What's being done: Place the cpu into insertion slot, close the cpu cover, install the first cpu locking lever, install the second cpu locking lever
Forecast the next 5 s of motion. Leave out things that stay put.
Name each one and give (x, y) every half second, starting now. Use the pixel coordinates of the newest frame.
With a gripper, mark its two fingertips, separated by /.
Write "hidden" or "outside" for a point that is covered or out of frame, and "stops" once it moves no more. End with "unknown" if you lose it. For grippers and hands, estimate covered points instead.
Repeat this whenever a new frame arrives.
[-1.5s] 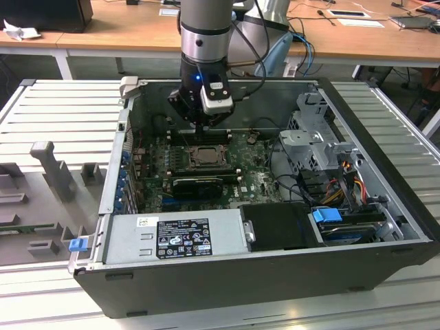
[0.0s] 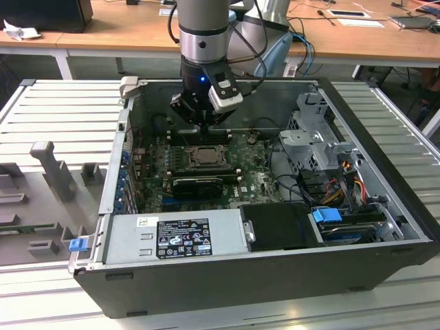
gripper: (205, 139)/(205, 139) (205, 139)/(204, 139) (199, 139)/(199, 139) (193, 139)/(193, 139) (182, 138)/(181, 138) (174, 139)/(174, 139) (173, 137)/(173, 137) (173, 135)/(172, 135) stops

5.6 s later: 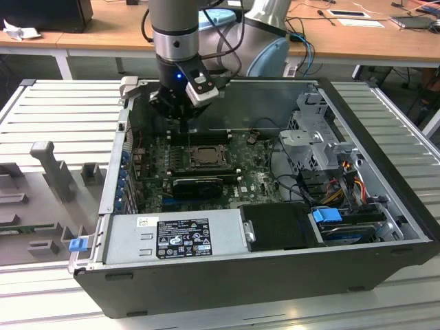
metal CPU locking lever: (188, 135) (193, 136) (197, 138) (201, 140) (203, 140) stops
gripper: (185, 132)/(185, 132) (197, 132)/(197, 132) (203, 133)/(203, 133) (204, 134)/(204, 134) (204, 134)/(204, 134) (205, 134)/(205, 134) (205, 136)/(205, 136) (205, 137)/(205, 137) (207, 137)/(206, 137) stops

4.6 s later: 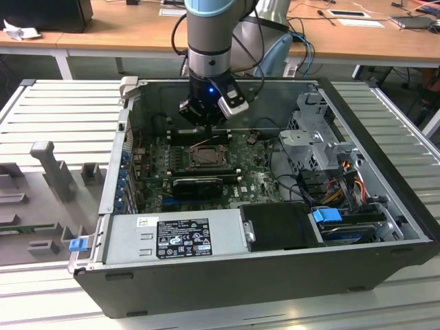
gripper: (208, 137)/(208, 137) (210, 138)/(209, 138) (212, 140)/(211, 140) stops

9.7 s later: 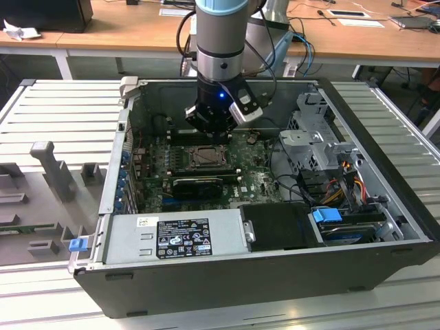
gripper: (216, 145)/(215, 145) (216, 144)/(216, 144) (216, 146)/(216, 146) (217, 152)/(217, 152) (217, 154)/(216, 154) (216, 154)/(216, 154) (215, 157)/(215, 157) (211, 159)/(211, 159) (202, 160)/(202, 160) (199, 162)/(199, 162) (197, 165)/(197, 165)

